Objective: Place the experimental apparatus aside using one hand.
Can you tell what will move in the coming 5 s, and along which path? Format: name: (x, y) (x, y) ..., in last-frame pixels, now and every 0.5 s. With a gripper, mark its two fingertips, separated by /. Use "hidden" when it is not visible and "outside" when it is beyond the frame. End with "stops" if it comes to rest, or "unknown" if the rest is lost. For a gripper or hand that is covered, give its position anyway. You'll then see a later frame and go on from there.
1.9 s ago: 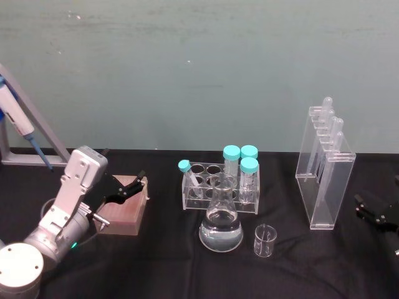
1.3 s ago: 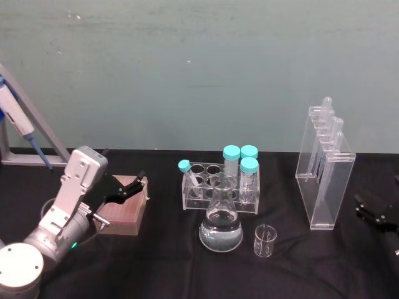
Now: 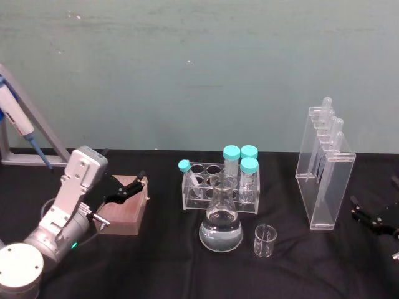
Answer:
robot's right gripper: (355, 202)/(394, 183) (344, 201)/(385, 183) (335, 189)/(377, 175) (325, 175)/(368, 163) (319, 163)/(364, 153) (323, 155)/(369, 149) (320, 154)/(365, 148) (318, 153)/(361, 148) (314, 151)/(357, 146) (312, 149)/(355, 145) (312, 147)/(354, 142)

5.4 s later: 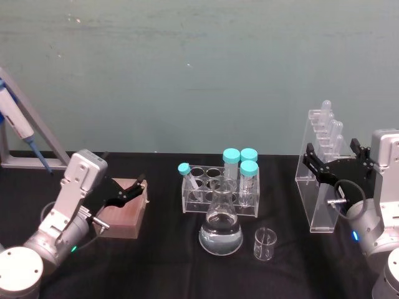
robot's right gripper: (312, 147)/(354, 142) (310, 146)/(352, 141) (310, 146)/(352, 141) (310, 146)/(351, 141) (310, 146)/(352, 141) (310, 144)/(351, 139) (310, 144)/(351, 139) (310, 144)/(351, 139) (311, 144)/(351, 139) (318, 142)/(343, 139) (318, 142)/(343, 139)

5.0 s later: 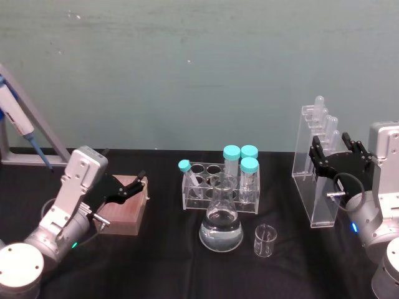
clear acrylic rack with droppers: (322, 164) (325, 163) (328, 162) (332, 159) (338, 155) (347, 153) (359, 153) (373, 153) (386, 154) (395, 155) (398, 156)
robot's right gripper: (318, 142)/(343, 139) (321, 141)/(346, 139) (323, 137)/(349, 135) (327, 133)/(353, 131) (333, 129)/(360, 127) (342, 128)/(369, 125) (355, 127)/(383, 125) (372, 128)/outside (388, 129)/outside outside outside

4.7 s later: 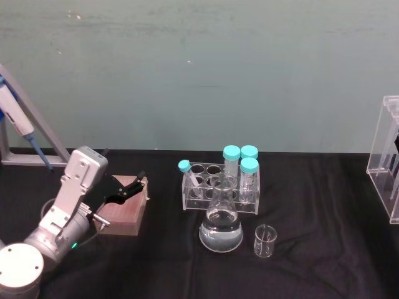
clear acrylic rack with droppers: (397, 155) (398, 156) (398, 158) (398, 159) (398, 160) (398, 162) stops

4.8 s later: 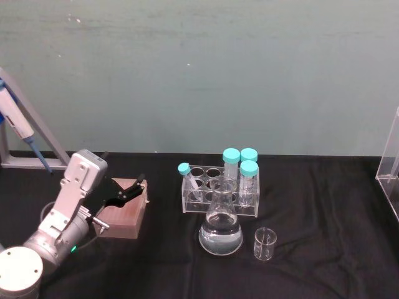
robot's right gripper: outside outside outside outside outside outside outside outside (360, 124)/outside (314, 153)/(348, 132) (285, 189)/(314, 166)

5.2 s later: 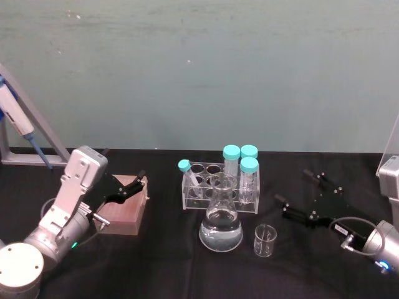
robot's right gripper: (278, 200)/(305, 176) (265, 219)/(288, 192) (259, 231)/(278, 201) (256, 236)/(274, 206) (255, 240)/(273, 210) (253, 243)/(270, 214) (251, 247)/(267, 217) stops

